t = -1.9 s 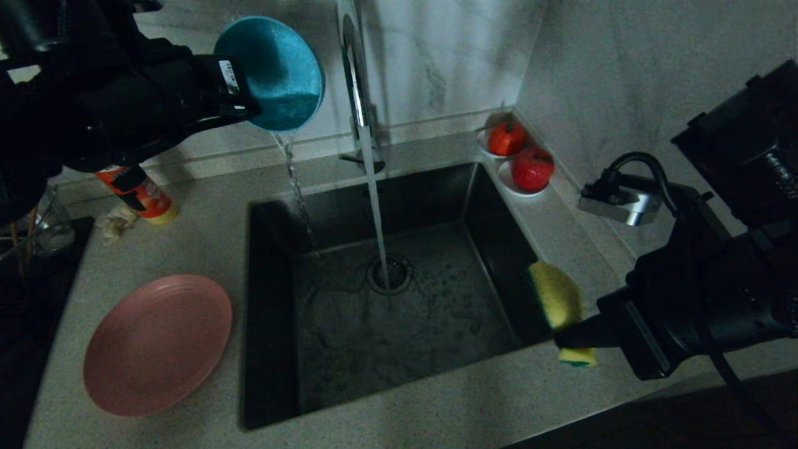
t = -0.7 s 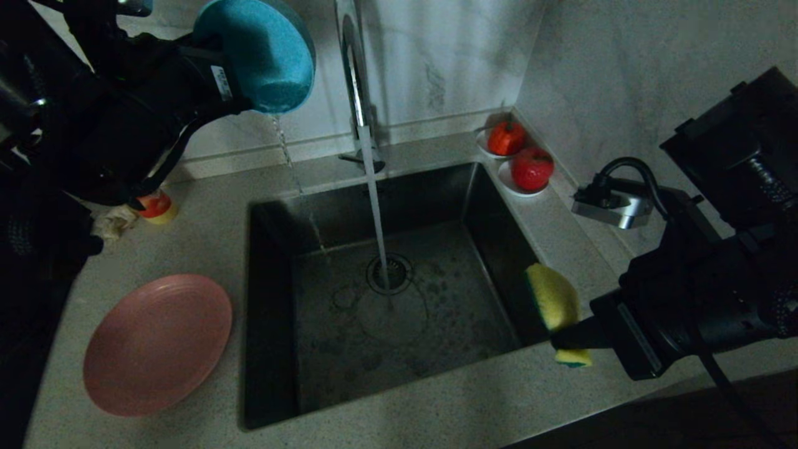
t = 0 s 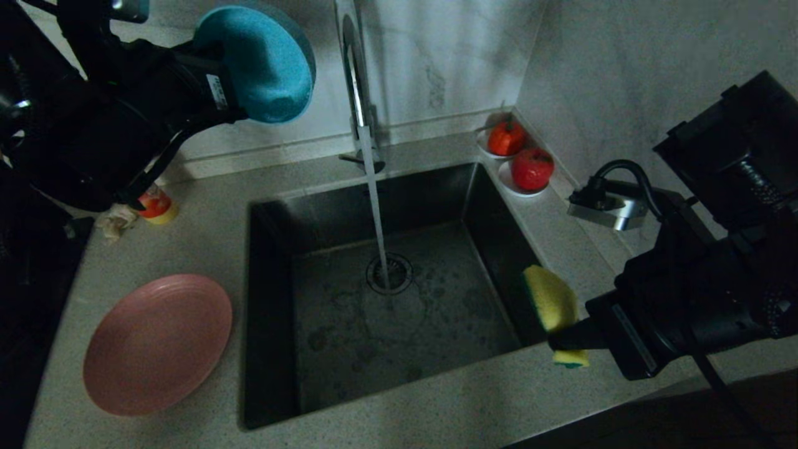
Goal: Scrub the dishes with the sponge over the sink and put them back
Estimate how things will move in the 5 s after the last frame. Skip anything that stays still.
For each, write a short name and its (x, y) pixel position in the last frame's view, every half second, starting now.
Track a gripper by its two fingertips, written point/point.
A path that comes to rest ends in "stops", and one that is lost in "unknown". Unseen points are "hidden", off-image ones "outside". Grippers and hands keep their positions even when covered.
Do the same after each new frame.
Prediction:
blue bowl: (254, 62) (243, 108) (247, 169) (268, 188) (296, 191) (324, 189) (346, 177) (356, 161) (359, 161) (350, 188) (356, 200)
yellow and green sponge: (555, 316) (557, 321) (599, 361) (563, 385) (497, 404) (422, 436) (360, 448) (336, 448) (334, 423) (357, 351) (360, 325)
robot's left gripper: (219, 48)/(221, 48) (213, 94)/(215, 94) (211, 157)/(213, 158) (233, 186)/(235, 187) (263, 179)/(265, 180) (288, 186)/(290, 186) (309, 169)/(311, 169) (318, 154)/(320, 154) (321, 158)/(323, 157) (312, 181)/(314, 181) (315, 190)/(317, 190)
robot's right gripper: (555, 348)/(556, 347) (556, 357)/(557, 357) (604, 447)/(604, 445) outside outside outside outside outside outside (332, 408)/(334, 406) (331, 375)/(333, 375)

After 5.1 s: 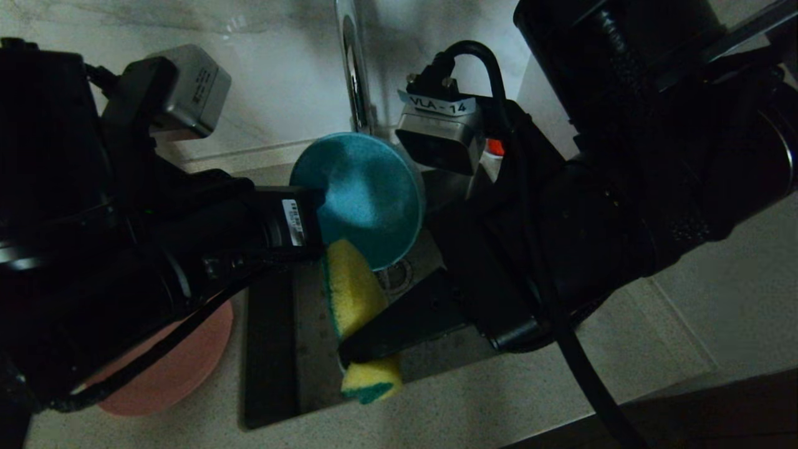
blue bowl: (357, 202) (355, 219) (353, 236) (359, 265) (357, 259) (356, 243) (359, 232) (363, 244) (362, 253) (359, 254) (355, 243)
yellow and green sponge: (360, 322) (371, 286) (383, 250) (385, 247) (390, 259) (378, 278) (354, 296) (392, 260) (406, 245) (410, 238) (413, 233)
robot's left gripper: (317, 192)/(319, 192) (314, 209)/(316, 209) (312, 217)/(314, 217) (323, 248)/(325, 248) (320, 234)/(322, 234) (317, 219)/(319, 220) (323, 218)/(325, 218) (323, 225)/(325, 226) (323, 240)/(324, 241) (322, 245)/(324, 245) (314, 224)/(316, 224)
robot's right gripper: (329, 373)/(332, 373) (350, 320)/(352, 320) (361, 283)/(363, 283) (359, 251)/(360, 252) (369, 275)/(370, 275) (362, 304)/(364, 304) (325, 340)/(327, 339) (374, 285)/(376, 285) (390, 247)/(391, 247) (402, 229)/(404, 230) (421, 252)/(422, 252)

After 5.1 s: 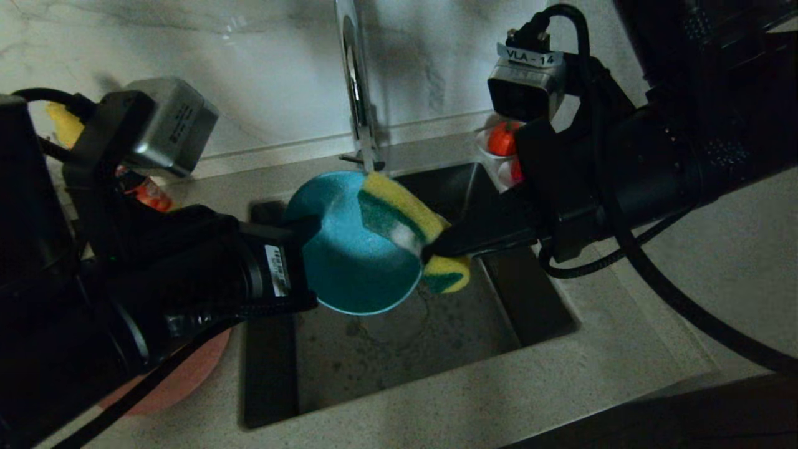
blue bowl: (354, 242) (358, 224) (364, 218) (349, 227) (327, 265) (309, 332) (336, 308) (353, 253) (356, 233) (363, 224) (359, 227)
yellow and green sponge: (414, 232) (395, 270) (372, 299) (424, 269) (491, 228) (544, 218) (574, 213) (582, 229) (584, 232) (584, 234) (582, 239)
robot's left gripper: (313, 220)/(315, 220) (317, 208)/(319, 208) (323, 204)/(325, 204) (310, 208)/(312, 208) (290, 246)/(291, 246) (274, 318)/(275, 318) (313, 300)/(314, 300) (321, 262)/(323, 262) (327, 239)/(328, 239) stops
robot's right gripper: (421, 259)/(422, 260) (381, 310)/(383, 310) (357, 342)/(359, 342) (403, 305)/(405, 305) (485, 253)/(485, 254) (540, 245)/(541, 245) (569, 245)/(569, 246) (577, 262)/(578, 262) (579, 262)/(580, 262) (578, 265)/(578, 265) (576, 272)/(576, 272)

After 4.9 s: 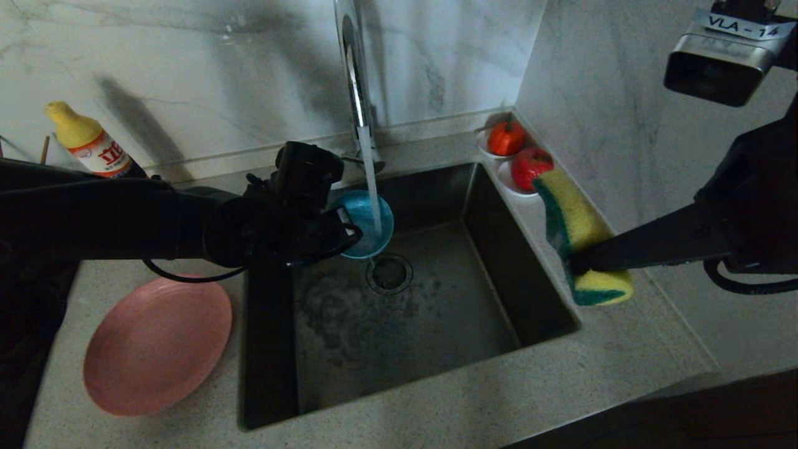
blue bowl: (360, 224) (349, 245) (331, 253) (298, 231) (263, 188) (245, 149) (226, 125) (218, 126) (236, 156) (239, 224) (173, 273)
yellow and green sponge: (582, 238) (578, 247) (574, 256) (574, 262) (575, 266) (571, 269) (569, 269) (568, 269) (575, 277) (586, 286) (598, 289)
robot's left gripper: (333, 236)/(334, 236) (318, 255)/(319, 254) (310, 275)/(312, 275) (268, 232)/(269, 232) (222, 176)/(224, 176) (208, 133)/(210, 133) (189, 116)/(191, 116) (177, 111)/(179, 111) (203, 147)/(205, 147) (207, 208)/(209, 208) (154, 262)/(155, 262)
robot's right gripper: (576, 269)/(577, 270) (573, 280)/(574, 280) (572, 284)/(572, 284) (570, 297)/(571, 297) (569, 298)/(570, 298) (567, 303)/(567, 303) (566, 301)/(567, 301) (564, 299)/(565, 299) (571, 312)/(572, 312) (585, 319)/(585, 318) (596, 324)/(597, 324)

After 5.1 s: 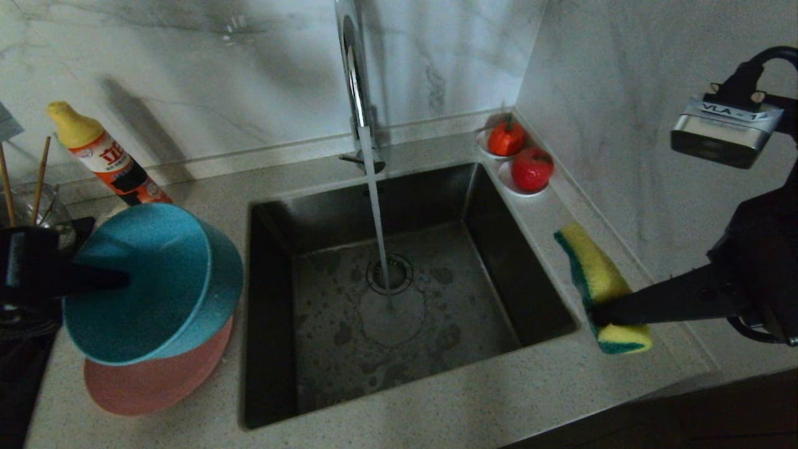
blue bowl: (151, 284) (70, 279) (32, 262) (15, 286) (0, 310) (0, 330) (0, 344) (0, 353) stops
yellow and green sponge: (601, 289) (607, 283) (597, 281) (587, 285) (578, 289) stops
robot's left gripper: (125, 278)/(127, 278) (33, 291)/(35, 291) outside outside outside outside outside outside outside outside outside
robot's right gripper: (599, 322)/(599, 322) (605, 315)/(605, 314) (596, 312)/(596, 312) (588, 315)/(588, 314) (575, 319)/(575, 319) stops

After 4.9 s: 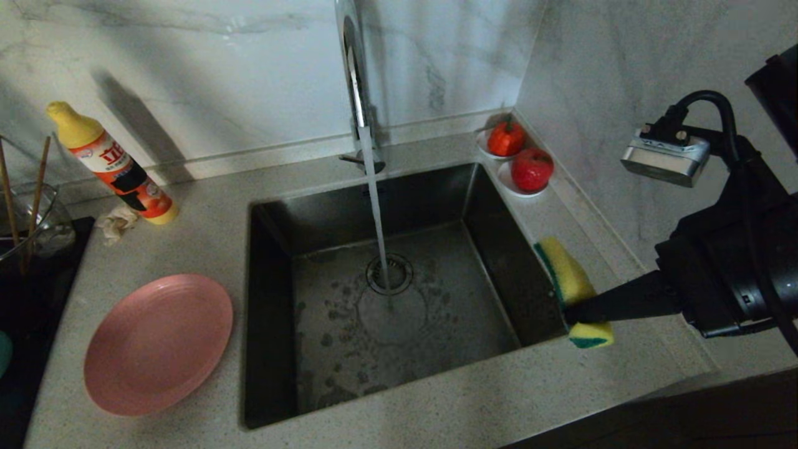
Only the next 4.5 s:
yellow and green sponge: (574, 293) (585, 290) (590, 289) (593, 288) (597, 287) (598, 288) (596, 287) (597, 291) stops
robot's left gripper: outside outside outside (56, 268)/(57, 267) (80, 290)/(83, 288) (75, 308)/(111, 293) (87, 322)/(133, 306) (103, 322)/(147, 299) (116, 328)/(156, 301) (122, 325)/(163, 299)
robot's right gripper: (570, 321)/(571, 321) (582, 320)/(583, 320) (594, 324)/(594, 324) (595, 319)/(596, 319) (595, 316)/(596, 316) (597, 316)/(598, 315) (594, 315)/(595, 315) (595, 318)/(596, 318) (594, 319)/(595, 319) (593, 325)/(594, 325)

